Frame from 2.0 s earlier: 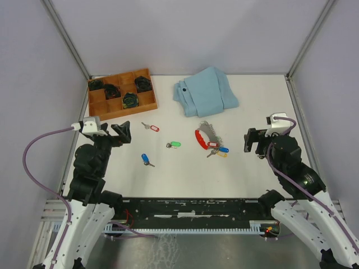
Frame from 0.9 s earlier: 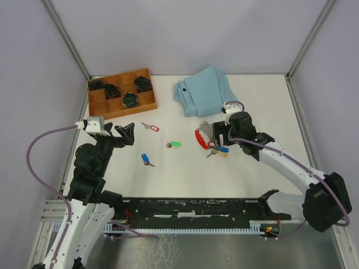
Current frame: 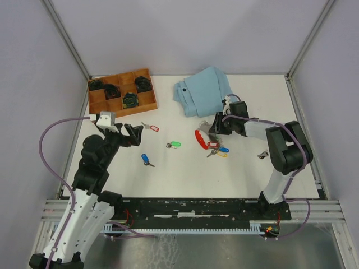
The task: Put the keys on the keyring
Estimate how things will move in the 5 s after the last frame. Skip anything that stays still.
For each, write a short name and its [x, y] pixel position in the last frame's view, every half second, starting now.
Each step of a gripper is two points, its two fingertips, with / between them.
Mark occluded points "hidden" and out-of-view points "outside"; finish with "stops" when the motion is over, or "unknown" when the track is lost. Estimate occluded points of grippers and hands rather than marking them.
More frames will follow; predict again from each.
red-handled metal keyring with tags: [209, 138] [206, 140] [203, 143] [200, 147] [197, 150] [197, 152] [197, 150] hidden [185, 142] [186, 138] [188, 140]
robot's left gripper: [124, 123]/[142, 125] [147, 131]/[160, 133] [168, 142]/[178, 145] [181, 144]/[187, 147] [189, 145]/[190, 147] [191, 148]/[191, 149] [192, 146]/[193, 146] [185, 144]/[185, 144] [182, 144]/[182, 144] [181, 140]/[181, 141] [183, 143]/[183, 144]
robot's right gripper: [210, 131]/[214, 132] [210, 132]/[210, 132] [203, 134]/[203, 134] [201, 137]/[201, 137] [199, 140]/[199, 140] [199, 142]/[201, 140] [207, 142]/[214, 136] [209, 144]/[218, 138] [205, 146]/[213, 142] [203, 142]/[208, 139] [205, 138]/[207, 136]

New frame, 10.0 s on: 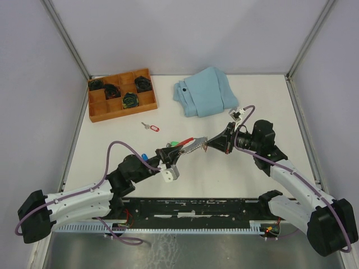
red-handled metal keyring with tags: [191, 145] [192, 158] stops
robot's left gripper: [184, 148]/[185, 148] [185, 158]/[186, 161] [176, 154]/[181, 164] [176, 145]/[182, 152] [184, 146]/[187, 150] [191, 149]/[192, 152] [192, 154]/[193, 158] [190, 155]/[194, 163] [184, 160]/[189, 167] [189, 164]/[194, 169] [191, 166]/[195, 170]
robot's right gripper: [206, 143]/[206, 143] [205, 149]/[205, 149] [200, 150]/[200, 150] [199, 152]/[199, 152] [198, 152]/[198, 152] [198, 154]/[198, 154] [198, 152]/[198, 152] [197, 152]/[197, 152] stops

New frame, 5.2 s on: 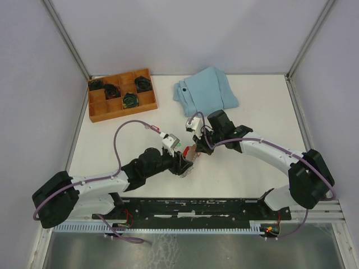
red-handled metal keyring with tags: [189, 159] [189, 159] [189, 160] [187, 160] [186, 160] [186, 161] [186, 161] [185, 161] [184, 156] [184, 147] [183, 145]
robot's left gripper: [186, 158]/[193, 163] [189, 159]/[194, 163] [189, 158]/[196, 163] [184, 152]/[194, 158] [188, 157]/[195, 161] [190, 161]/[194, 162] [189, 161]/[193, 162] [187, 159]/[191, 162] [187, 157]/[192, 161] [184, 146]/[189, 150] [185, 146]/[190, 150]
robot's right gripper: [195, 150]/[195, 150] [195, 151]/[195, 151] [195, 151]/[195, 151] [194, 150]/[194, 150] [193, 151]/[193, 151] [195, 154]/[195, 154] [198, 159]/[198, 157] [200, 155]/[202, 152] [197, 154]/[201, 151] [200, 151]/[203, 149] [196, 149]/[197, 148]

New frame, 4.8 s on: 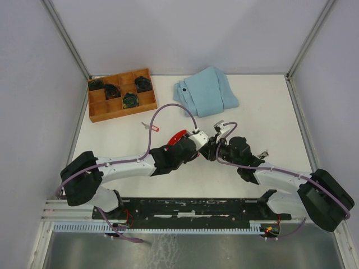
red-handled metal keyring with tags: [183, 144] [183, 146] [184, 154] [182, 159] [182, 159] [182, 160] [184, 162] stops
robot's left gripper: [184, 145]/[189, 149] [186, 147]/[190, 152] [189, 149]/[191, 151] [186, 148]/[190, 151] [175, 157]/[181, 160] [178, 161]/[184, 164] [182, 164]/[187, 166] stops
robot's right gripper: [197, 148]/[198, 147] [195, 148]/[197, 148] [197, 148]/[197, 148] [199, 152]/[202, 151] [189, 153]/[193, 152] [191, 160]/[195, 159] [193, 156]/[196, 155] [194, 156]/[196, 155] [196, 156]/[199, 156] stops

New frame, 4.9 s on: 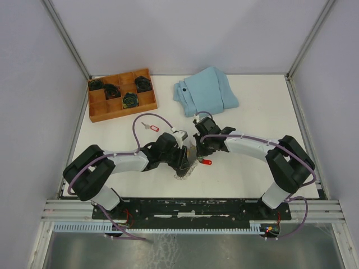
red-handled metal keyring with tags: [186, 162] [186, 162] [188, 162] [194, 158] [193, 158] [188, 163] [186, 165] [185, 166] [185, 165] [185, 162] [185, 160]
robot's left gripper: [185, 164]/[190, 165] [185, 164]/[190, 165] [185, 163]/[190, 165] [182, 144]/[188, 148] [185, 146]/[189, 153] [188, 150]/[190, 156] [191, 151]/[192, 155] [193, 153]/[193, 155] [194, 154]/[194, 154] [191, 148]/[191, 148] [189, 145]/[189, 145]
robot's right gripper: [197, 155]/[197, 155] [197, 157]/[197, 157] [199, 157]/[199, 157] [199, 144]/[199, 144] [195, 149]/[195, 149] [194, 152]/[194, 152] [192, 153]/[192, 153] [192, 154]/[192, 154] [192, 153]/[192, 153] [196, 146]/[198, 142] [198, 147]/[200, 144]

